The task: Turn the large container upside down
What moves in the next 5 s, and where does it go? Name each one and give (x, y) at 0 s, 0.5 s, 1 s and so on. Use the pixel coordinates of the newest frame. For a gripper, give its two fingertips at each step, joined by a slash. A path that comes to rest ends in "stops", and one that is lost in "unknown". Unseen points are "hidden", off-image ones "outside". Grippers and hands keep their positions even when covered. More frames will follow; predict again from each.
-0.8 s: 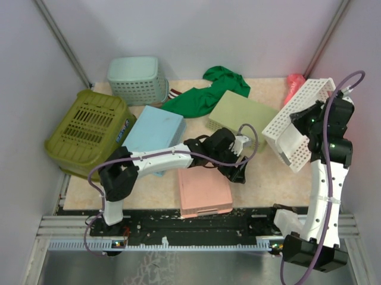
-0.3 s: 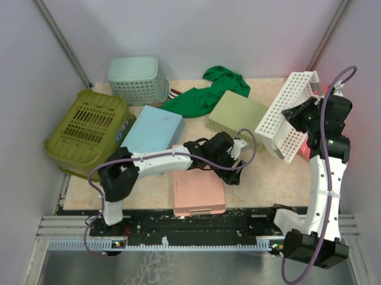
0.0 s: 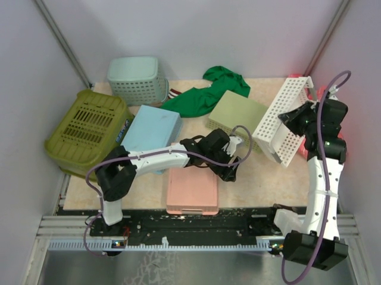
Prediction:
white perforated basket: (286, 121) (276, 125) (264, 111) (259, 105) (264, 118) (246, 118) (240, 131) (234, 154) (241, 137) (249, 123) (241, 120)
pale green shallow basket: (242, 119) (242, 119) (238, 115) (228, 110) (227, 110) (227, 110) (227, 110) (228, 110) (240, 104) (248, 96) (250, 95)
robot's left gripper: (224, 170)/(234, 179) (225, 164)/(235, 174) (204, 139)/(217, 147) (196, 140)/(210, 146) (192, 137)/(207, 143) (191, 136)/(206, 142) (188, 134)/(204, 139) (185, 131)/(200, 136) (183, 130)/(199, 135) (180, 132)/(196, 137) (180, 132)/(196, 137)
robot's right gripper: (280, 116)/(281, 116) (272, 121)/(272, 121) (251, 104)/(251, 105) (253, 100)/(253, 100) (260, 113)/(261, 114) (243, 114)/(243, 115) (241, 130)/(241, 131) (236, 150)/(237, 150) (241, 130)/(241, 131) (248, 114)/(249, 115) (247, 107)/(247, 108)

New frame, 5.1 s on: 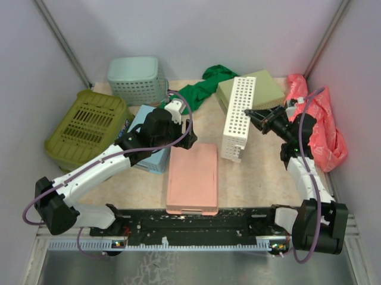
white perforated basket: (238, 120) (236, 125) (234, 138) (235, 145) (242, 145) (250, 151) (257, 157) stops
robot's left gripper: (180, 132)/(196, 137) (180, 133)/(196, 138) (182, 134)/(197, 139) (183, 135)/(198, 141) (184, 136)/(199, 141) (185, 136)/(200, 142) (186, 136)/(201, 141) (167, 125)/(185, 128) (149, 120)/(170, 121) (148, 125)/(168, 124) (148, 124)/(168, 124)
robot's right gripper: (246, 111)/(245, 111) (243, 121)/(242, 121) (241, 130)/(241, 131) (242, 136)/(242, 137) (252, 143)/(252, 144) (269, 143)/(274, 150) (285, 152)/(293, 161) (244, 126)/(259, 132) (232, 125)/(252, 129) (255, 121)/(276, 129) (261, 119)/(282, 129)

